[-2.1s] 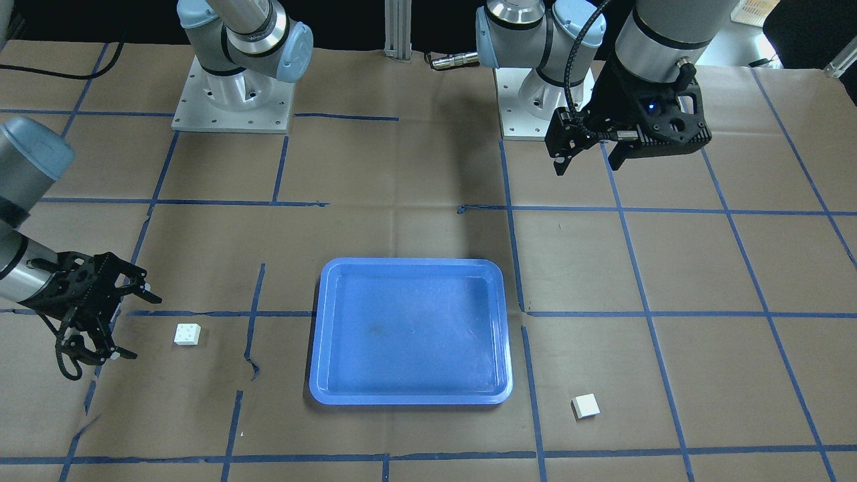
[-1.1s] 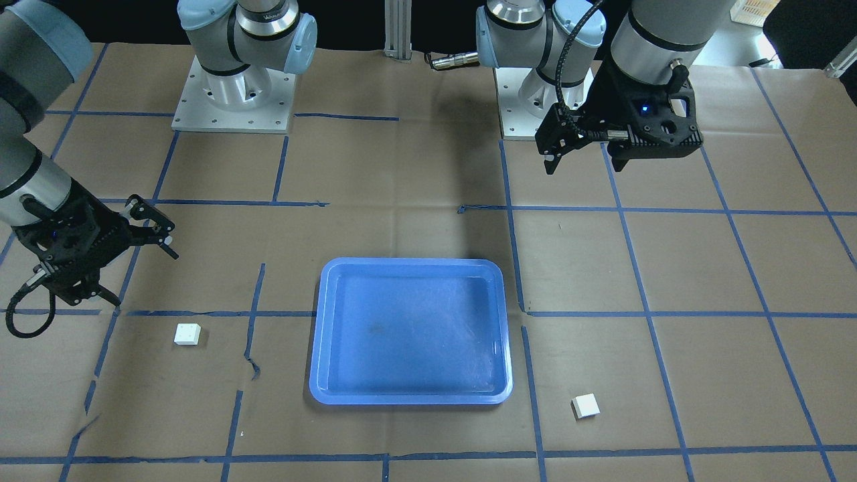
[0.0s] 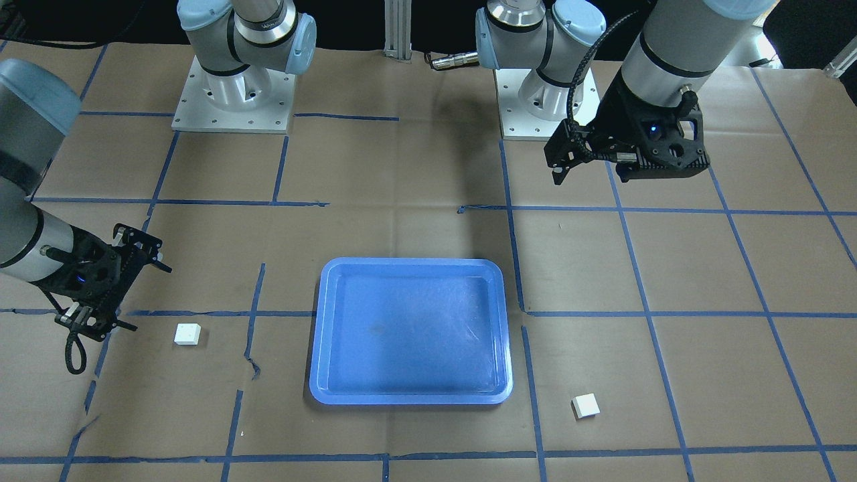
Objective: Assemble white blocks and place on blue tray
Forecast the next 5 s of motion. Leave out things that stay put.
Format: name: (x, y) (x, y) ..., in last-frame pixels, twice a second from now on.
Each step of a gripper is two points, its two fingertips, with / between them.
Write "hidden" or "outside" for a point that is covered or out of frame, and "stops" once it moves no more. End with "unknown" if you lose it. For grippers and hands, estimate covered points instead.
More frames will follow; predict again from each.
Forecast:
small white block: (188, 335) (188, 335) (188, 335) (188, 335) (188, 335) (178, 343) (186, 341) (245, 325) (326, 304) (297, 317) (257, 333)
robot's left gripper: (619, 180)/(558, 182) (629, 250)/(573, 255) (627, 328)/(573, 334) (618, 372)/(568, 378) (609, 390)/(561, 397) (596, 397)/(562, 402) (594, 405)/(573, 406) (586, 393)/(566, 387) (530, 343)/(514, 329) (502, 325)/(496, 307) (483, 319)/(479, 301)
robot's right gripper: (169, 272)/(137, 325) (168, 292)/(153, 343) (190, 310)/(177, 357) (195, 312)/(183, 358) (195, 323)/(186, 356) (185, 337)/(180, 355) (180, 335)/(173, 355) (259, 318)/(255, 337) (333, 298)/(330, 316) (342, 296)/(338, 312) (281, 325)/(275, 342)

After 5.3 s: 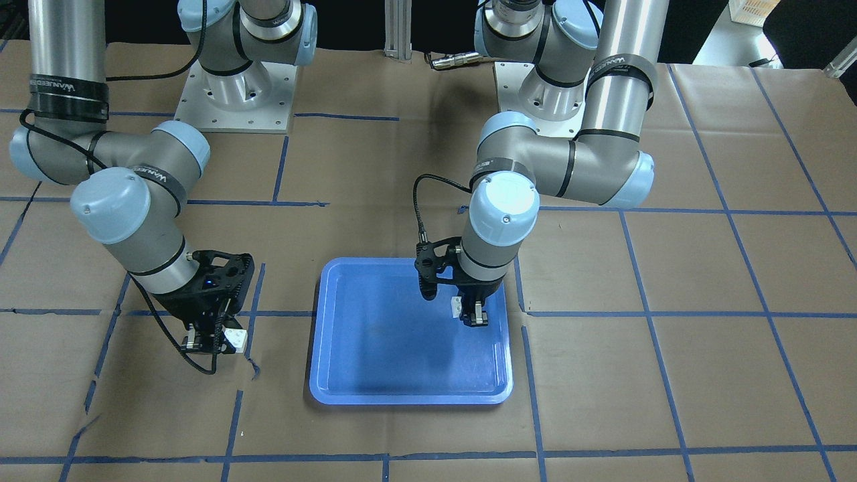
small white block: (234, 341) (227, 341) (220, 341) (269, 333) (325, 323) (378, 313) (400, 313) (404, 318) (408, 323) stops
small white block: (463, 308) (447, 312) (432, 316) stops
robot's left gripper: (465, 316)/(462, 299) (436, 322)/(434, 305) (433, 333)/(430, 301) (454, 335)/(446, 289) (503, 277)/(477, 231) (536, 217)/(484, 188) (546, 179)/(485, 166) (565, 163)/(500, 154) (579, 158)/(513, 150) (585, 159)/(519, 152) (592, 159)/(526, 153)
robot's right gripper: (243, 333)/(237, 351) (225, 336)/(220, 354) (225, 335)/(220, 353) (243, 333)/(237, 351) (313, 320)/(308, 337) (382, 308)/(379, 325) (404, 308)/(402, 324) (408, 315)/(406, 332) (410, 319)/(407, 335) (415, 320)/(412, 336) (417, 315)/(415, 332)

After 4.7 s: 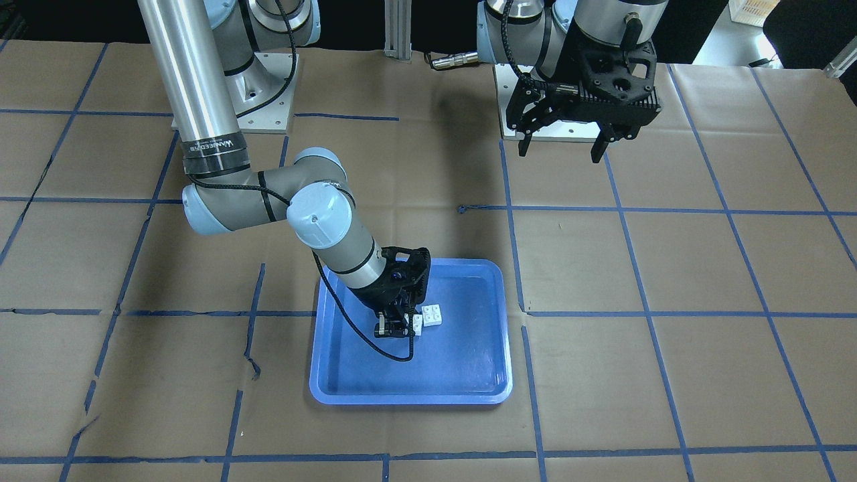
robot's left gripper: (590, 159)/(524, 153) (592, 159)/(526, 153) (600, 160)/(534, 155) (605, 154)/(538, 150) (604, 148)/(538, 144) (605, 148)/(538, 144) (604, 146)/(539, 142) (606, 141)/(540, 138) (617, 141)/(550, 139) (612, 130)/(545, 127) (601, 133)/(535, 129)
robot's right gripper: (416, 318)/(413, 335) (420, 313)/(417, 330) (420, 313)/(418, 329) (420, 314)/(418, 330) (420, 314)/(418, 330) (420, 314)/(418, 330) (421, 313)/(419, 329) (422, 313)/(420, 329) (422, 301)/(417, 338) (422, 306)/(419, 335) (423, 308)/(419, 335)

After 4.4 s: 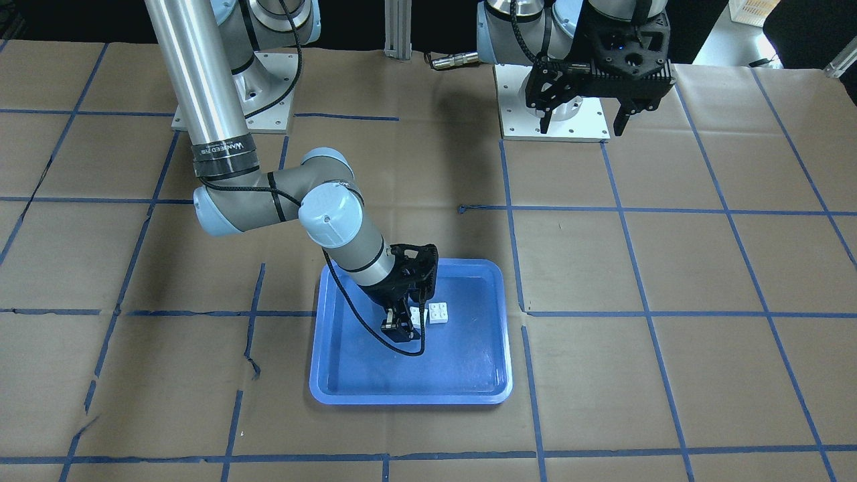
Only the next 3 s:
robot's left gripper: (613, 133)/(546, 131) (603, 132)/(537, 129) (596, 134)/(531, 129) (596, 133)/(531, 129) (596, 133)/(530, 128) (594, 134)/(529, 130) (588, 142)/(522, 137)
robot's right gripper: (422, 303)/(417, 337) (423, 308)/(419, 335) (423, 305)/(419, 337) (410, 295)/(400, 340) (329, 280)/(292, 327) (277, 230)/(220, 259) (253, 183)/(187, 190)

